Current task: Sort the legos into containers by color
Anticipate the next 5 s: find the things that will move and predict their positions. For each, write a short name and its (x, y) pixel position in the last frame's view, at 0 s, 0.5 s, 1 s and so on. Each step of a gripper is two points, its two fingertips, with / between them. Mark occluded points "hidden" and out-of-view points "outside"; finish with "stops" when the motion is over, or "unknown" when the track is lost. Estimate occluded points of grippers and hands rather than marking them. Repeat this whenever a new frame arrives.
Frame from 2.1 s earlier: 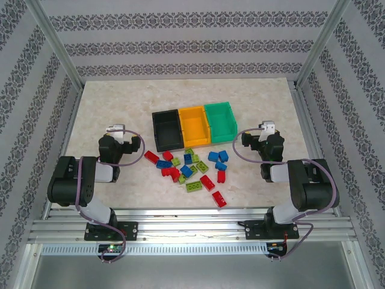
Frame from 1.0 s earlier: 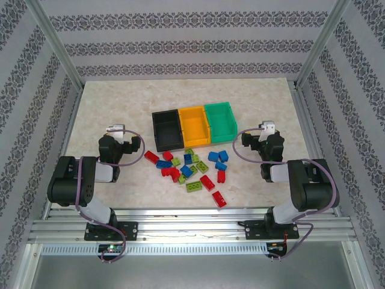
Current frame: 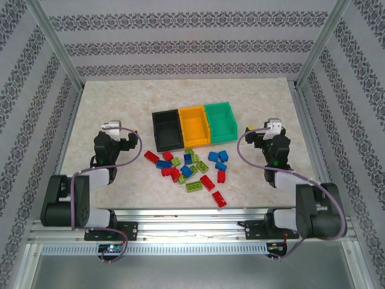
black bin: (168, 130) (168, 130) (168, 130) (168, 130) (168, 130) (168, 130) (168, 130) (168, 130) (168, 130) (163, 130) (158, 129)
orange bin: (194, 126) (194, 126) (194, 126) (194, 126) (194, 126) (194, 126) (194, 126) (194, 126) (194, 126) (190, 127) (186, 128)
green bin: (221, 122) (221, 122) (221, 122) (221, 122) (221, 122) (221, 122) (221, 122) (221, 122) (221, 122) (217, 125) (213, 127)
long red brick: (219, 199) (219, 199) (219, 199) (219, 199) (219, 198) (222, 185) (225, 138) (220, 123) (225, 129) (221, 132) (218, 134)
robot's left gripper: (112, 129)/(132, 130) (113, 136)/(131, 130) (125, 145)/(142, 136) (131, 139)/(147, 130) (135, 142)/(149, 133) stops
robot's right gripper: (251, 126)/(272, 126) (247, 131)/(265, 135) (216, 167)/(231, 168) (212, 191)/(226, 188) (214, 199)/(225, 195) (214, 186)/(219, 185) (219, 129)/(223, 130) (215, 116)/(225, 117) (232, 112)/(242, 115) (224, 125)/(234, 128) (220, 127)/(230, 130)

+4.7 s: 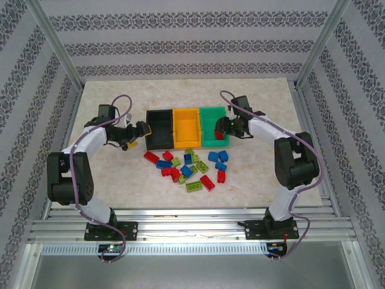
robot's left gripper: (137, 143)/(150, 133) (135, 141)/(148, 132) (139, 159)/(153, 153) (137, 162)/(153, 155) (143, 163)/(156, 154) (148, 156)/(160, 147) (145, 162)/(156, 153) (133, 167)/(144, 158) (140, 159)/(153, 151) (145, 161)/(152, 157) (142, 154)/(148, 151)
robot's right gripper: (219, 128)/(229, 131) (224, 130)/(234, 133) (234, 139)/(245, 141) (231, 138)/(243, 139) (219, 145)/(230, 144) (218, 143)/(229, 142) stops

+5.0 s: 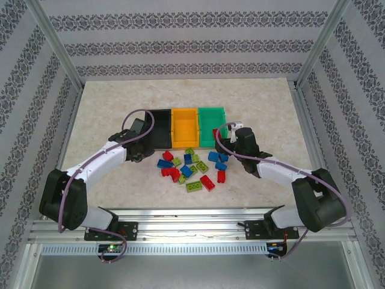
red brick: (221, 176) (221, 176) (221, 176) (221, 176) hidden hidden hidden hidden (209, 126) stops
robot's left gripper: (143, 154)/(148, 151) (192, 120)/(198, 120) (203, 123)/(215, 124) (187, 131)/(198, 131) (168, 131)/(179, 129) (153, 137)/(163, 133) (150, 140)/(159, 137) (148, 139)/(157, 135) stops
robot's right gripper: (218, 140)/(229, 139) (233, 138)/(243, 140) (231, 138)/(241, 140) (215, 166)/(226, 166) (214, 174)/(225, 173) (215, 175)/(224, 174) (210, 167)/(216, 166) (210, 124)/(217, 124) (203, 139)/(213, 138) (204, 174)/(213, 171) (204, 185)/(213, 181)

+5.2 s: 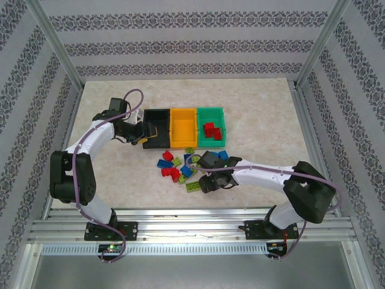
robot's left gripper: (147, 139)/(156, 134) (147, 139)/(156, 135) (146, 139)/(155, 134) (145, 139)/(154, 134) (145, 139)/(154, 134) (145, 139)/(154, 134) (145, 139)/(154, 134) (145, 138)/(153, 134) (144, 138)/(152, 133) (141, 136)/(149, 131) (140, 135)/(148, 130)
robot's right gripper: (205, 186)/(214, 182) (205, 184)/(212, 181) (208, 139)/(215, 138) (208, 118)/(216, 118) (205, 123)/(214, 124) (188, 147)/(198, 144) (173, 173)/(182, 168) (169, 175)/(178, 170) (164, 179)/(173, 173) (165, 185)/(174, 177) (160, 187)/(170, 177)

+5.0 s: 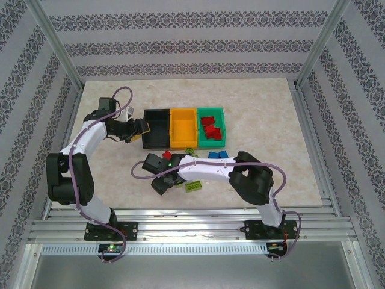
robot's left gripper: (140, 135)/(148, 130) (140, 135)/(148, 130) (140, 135)/(148, 129) (140, 135)/(148, 129) (140, 135)/(148, 129) (140, 135)/(148, 129) (140, 135)/(148, 130) (140, 135)/(148, 130) (144, 142)/(153, 137) (155, 164)/(166, 162) (158, 164)/(170, 165)
robot's right gripper: (160, 187)/(171, 177) (162, 187)/(173, 176) (158, 186)/(169, 176) (157, 186)/(168, 177) (157, 180)/(168, 172) (177, 142)/(190, 138) (202, 123)/(216, 122) (202, 123)/(218, 122) (208, 131)/(223, 130) (209, 135)/(225, 133) (212, 140)/(227, 137)

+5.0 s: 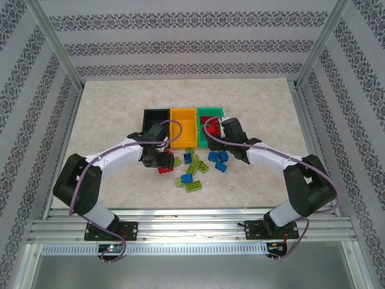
red brick: (165, 169) (167, 172) (170, 176) (170, 175) (178, 163) (194, 140) (207, 121) stops
robot's left gripper: (158, 164)/(170, 165) (164, 166)/(174, 170) (166, 170)/(176, 174) (167, 173)/(173, 176) (181, 150)/(187, 152) (203, 119)/(210, 121) (196, 114)/(207, 117) (175, 133)/(187, 136) (166, 148)/(178, 150) (162, 150)/(174, 151) (163, 151)/(174, 152)
robot's right gripper: (211, 140)/(227, 137) (213, 142)/(228, 139) (212, 141)/(227, 138) (211, 141)/(226, 138) (215, 139)/(230, 138) (231, 135)/(245, 139) (230, 134)/(242, 138) (229, 135)/(241, 139) (227, 136)/(240, 140) stops

